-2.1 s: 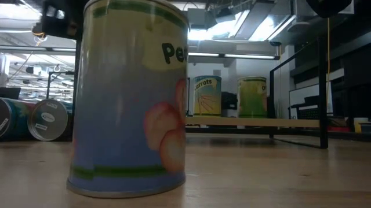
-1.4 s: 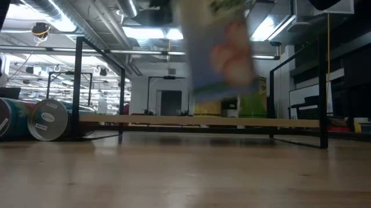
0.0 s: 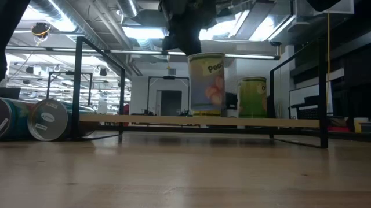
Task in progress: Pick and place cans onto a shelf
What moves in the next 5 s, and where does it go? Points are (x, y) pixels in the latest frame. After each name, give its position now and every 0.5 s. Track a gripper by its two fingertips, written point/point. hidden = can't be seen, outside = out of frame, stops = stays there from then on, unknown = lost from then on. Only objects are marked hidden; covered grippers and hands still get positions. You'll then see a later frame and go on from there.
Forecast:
peaches can: (207, 82) (214, 80) (221, 87) (217, 88) stops
robot's left gripper: (199, 62)/(199, 62) (204, 62)/(204, 62) (208, 72)/(208, 71) (207, 73)/(208, 73) (206, 74)/(209, 72) (210, 57)/(214, 53) (191, 14)/(195, 10) (192, 5)/(195, 0) (192, 9)/(194, 5) stops

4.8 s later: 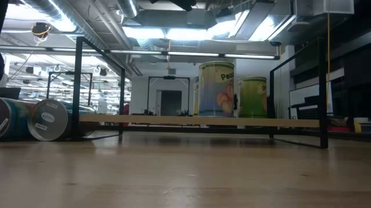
pineapple can: hidden hidden hidden hidden hidden hidden (268, 55) (268, 74) (271, 87) (268, 90) (263, 90)
robot's left gripper: (191, 10)/(194, 6) (191, 10)/(194, 6) outside outside (115, 23)/(114, 19) stops
robot's right gripper: outside outside outside outside outside outside (272, 44)/(272, 44) (265, 61)/(265, 61) (270, 75)/(270, 75) (265, 75)/(264, 75) (260, 75)/(259, 76)

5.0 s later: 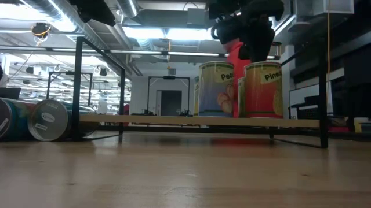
robot's left gripper: (116, 24)/(115, 21) (116, 24)/(115, 21) (115, 24)/(114, 19) (110, 36)/(110, 28) (58, 55)/(55, 49) (52, 92)/(49, 88) (50, 104)/(47, 101) (37, 107)/(36, 102) (26, 105)/(27, 98) (13, 110)/(14, 103) outside
robot's right gripper: (259, 74)/(259, 76) (260, 59)/(258, 61) (263, 22)/(261, 26) (266, 13)/(263, 16) outside outside (268, 12)/(265, 15) (268, 26)/(265, 29) stops

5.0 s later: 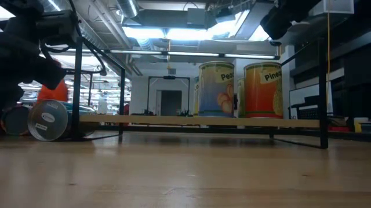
tomatoes can: (0, 119) (0, 119) hidden hidden hidden (3, 96) (16, 90) (26, 55) (46, 9) (141, 24) (170, 57)
robot's left gripper: outside outside outside outside outside (7, 83)/(7, 83) (43, 63)/(43, 63) (50, 26)/(50, 26) outside outside (165, 31)/(165, 31)

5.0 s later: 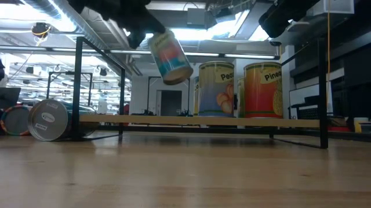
tomatoes can: (170, 57) (170, 75) (170, 92) (168, 92) (166, 93) (164, 95) stops
robot's left gripper: (165, 31)/(165, 31) (168, 54)/(168, 54) (169, 70)/(169, 70) (169, 70)/(169, 70) (165, 74)/(165, 74) (165, 74)/(165, 74) (169, 71)/(169, 70) (178, 54)/(179, 52) (164, 2)/outside (106, 16)/(106, 14) (83, 37)/(86, 33)

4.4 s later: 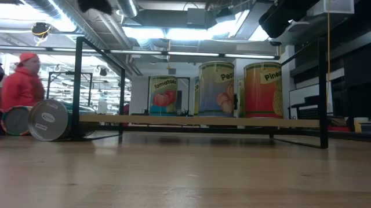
peaches can: (216, 89) (216, 89) (216, 89) (216, 89) (221, 89) (225, 89) (226, 89) (227, 89) stops
pineapple can: (263, 90) (263, 90) (263, 90) (263, 90) (268, 90) (272, 90) (273, 90) (274, 90) stops
tomatoes can: (163, 96) (163, 96) (163, 96) (163, 96) (167, 96) (170, 96) stops
teal can with silver lid: (60, 120) (60, 120) (60, 120) (60, 120) (60, 120) (60, 120) (60, 120) (56, 120) (53, 120) (51, 120) (50, 120)
wooden shelf with black frame: (199, 110) (199, 110) (199, 110) (199, 110) (204, 110) (208, 110) (209, 110) (211, 110) stops
robot's left gripper: (113, 14)/(113, 11) (86, 34)/(89, 29) (76, 65)/(74, 60) (84, 91)/(82, 87) (92, 100)/(91, 95) (86, 111)/(85, 104) (84, 110)/(82, 103) (75, 111)/(72, 103) (68, 108)/(66, 104) (61, 105)/(61, 104) (59, 102)/(59, 102)

